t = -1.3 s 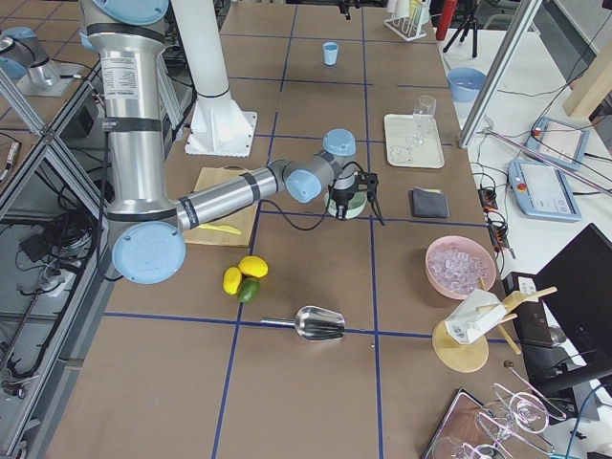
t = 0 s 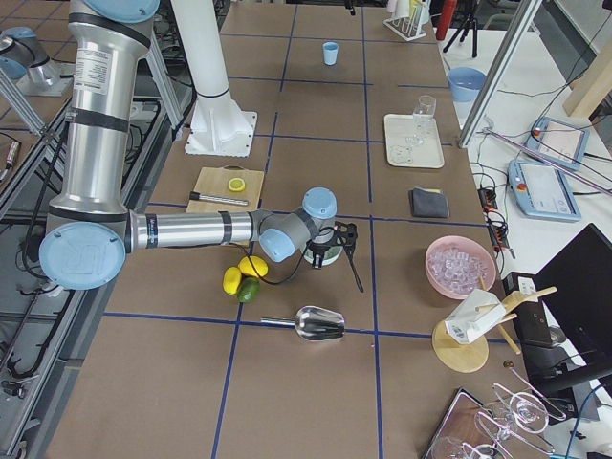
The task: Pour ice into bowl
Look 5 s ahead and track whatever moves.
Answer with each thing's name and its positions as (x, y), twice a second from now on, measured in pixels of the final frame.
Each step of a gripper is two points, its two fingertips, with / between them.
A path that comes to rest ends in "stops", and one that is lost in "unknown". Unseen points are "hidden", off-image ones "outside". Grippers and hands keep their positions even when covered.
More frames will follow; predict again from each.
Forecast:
robot's left gripper: (360, 6)/(352, 16) (359, 5)/(352, 16) outside/(355, 8) outside outside/(340, 2) outside/(339, 3) outside/(339, 4) stops
robot's right gripper: (319, 257)/(319, 264) (325, 256)/(324, 281) (331, 283)/(336, 312) (323, 290)/(324, 323) (325, 289)/(325, 323) (330, 288)/(331, 322) (328, 292)/(327, 326) (330, 293)/(328, 329) stops

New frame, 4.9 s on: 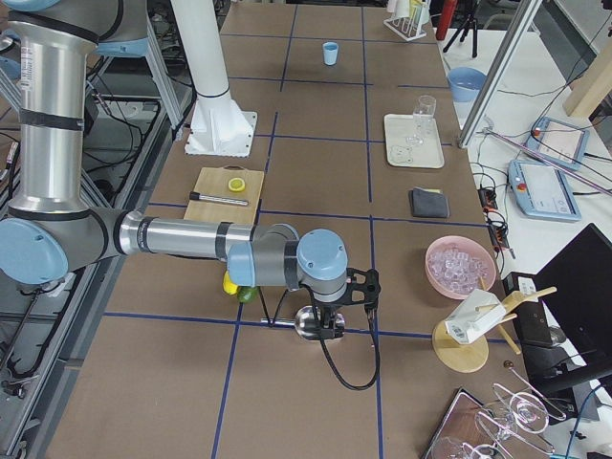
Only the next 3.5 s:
robot's left gripper: outside/(343, 4) outside/(348, 5) outside/(348, 5) outside/(349, 3) outside stops

